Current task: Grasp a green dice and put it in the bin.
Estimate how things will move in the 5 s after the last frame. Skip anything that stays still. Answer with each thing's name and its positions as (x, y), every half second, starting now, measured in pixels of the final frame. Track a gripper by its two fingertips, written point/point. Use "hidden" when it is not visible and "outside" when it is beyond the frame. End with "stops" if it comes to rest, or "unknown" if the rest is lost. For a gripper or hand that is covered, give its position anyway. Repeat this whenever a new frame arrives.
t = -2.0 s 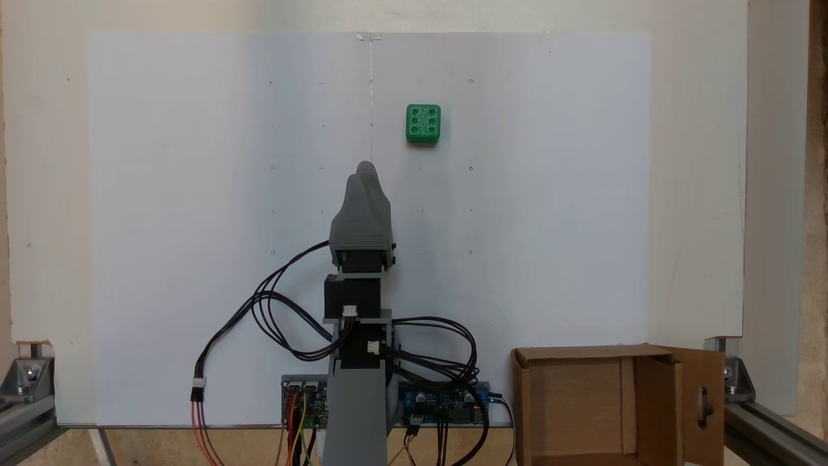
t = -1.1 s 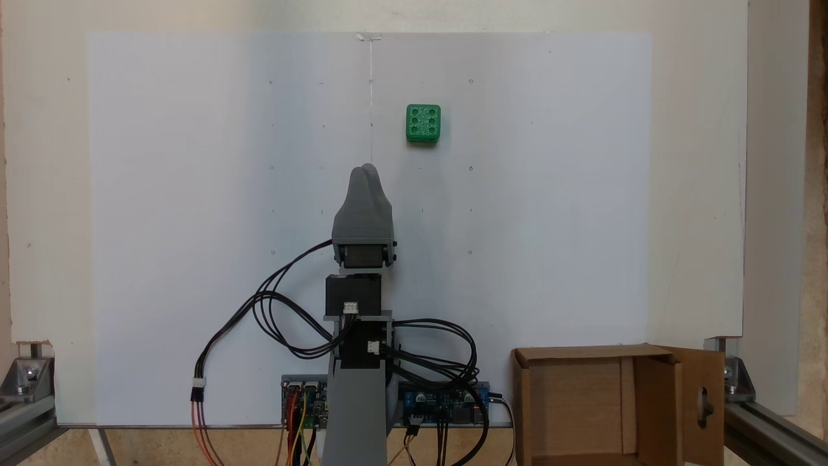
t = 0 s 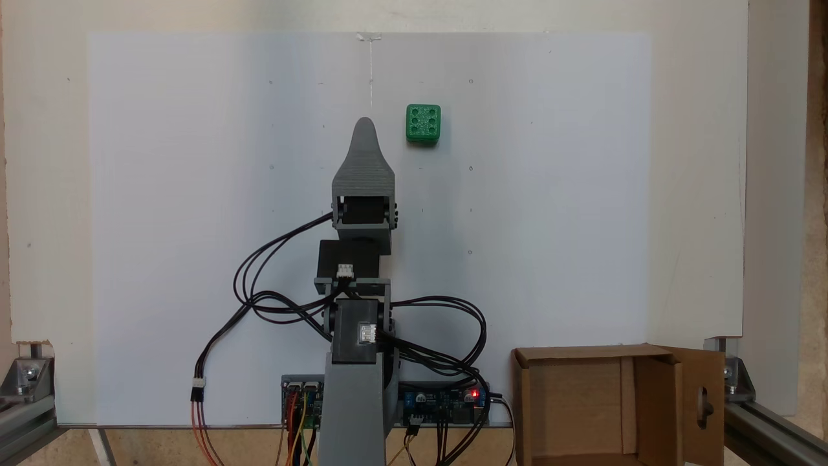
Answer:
gripper: (364, 112)/(364, 143) (371, 130)/(364, 182) (406, 121)/(390, 180) (431, 116)/(418, 178) (439, 101)/(426, 161) (446, 87)/(435, 147) (424, 84)/(418, 142) (422, 91)/(417, 145) (431, 69)/(424, 125) (428, 77)/(422, 131) (428, 79)/(423, 131)

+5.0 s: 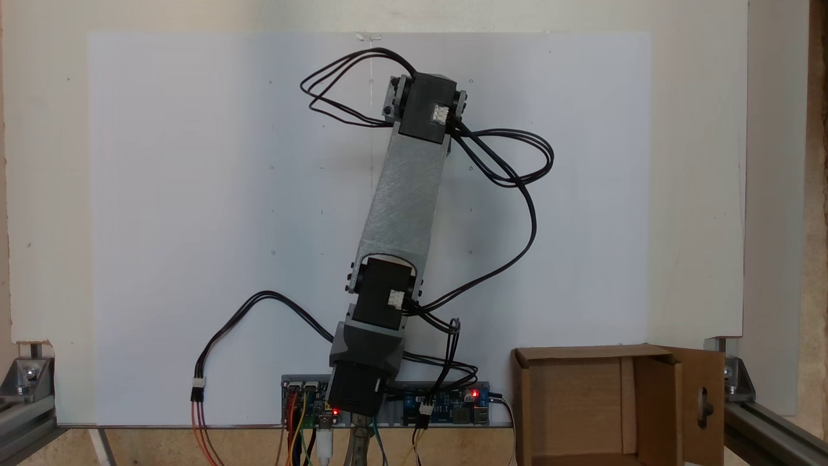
green dice: hidden hidden hidden hidden hidden hidden hidden hidden hidden (599, 318) (611, 390)
gripper: (428, 79)/(423, 131) (428, 86)/(422, 137) (430, 78)/(424, 130) (431, 78)/(425, 128) (430, 86)/(424, 132) (432, 89)/(426, 127) (432, 100)/(428, 125) (440, 100)/(435, 125) (466, 112)/(456, 140) (603, 229)/(577, 246) (661, 414)/(629, 415)

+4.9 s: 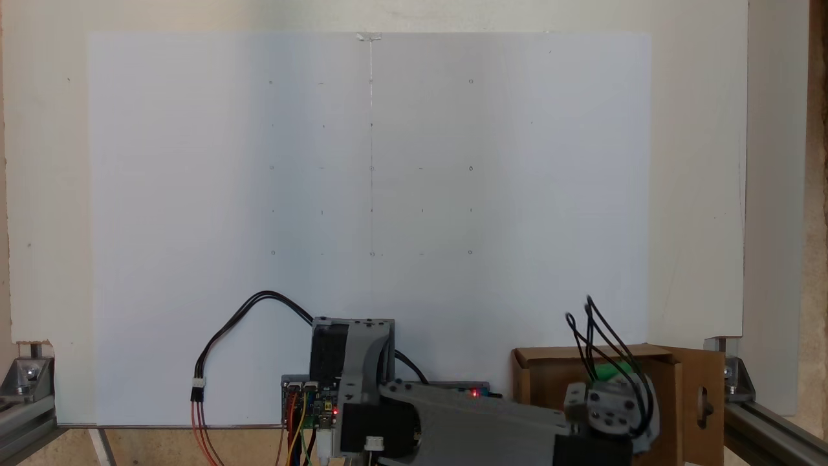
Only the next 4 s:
green dice: (613, 383) (600, 417) (596, 405) (589, 400) stops
gripper: (661, 389)/(629, 392) (641, 428)/(613, 428) (709, 430)/(657, 427) (718, 144)/(650, 169) (391, 32)/(386, 85) (356, 89)/(358, 112) (355, 117)/(357, 126) (364, 169)/(365, 161) (369, 190)/(370, 177)

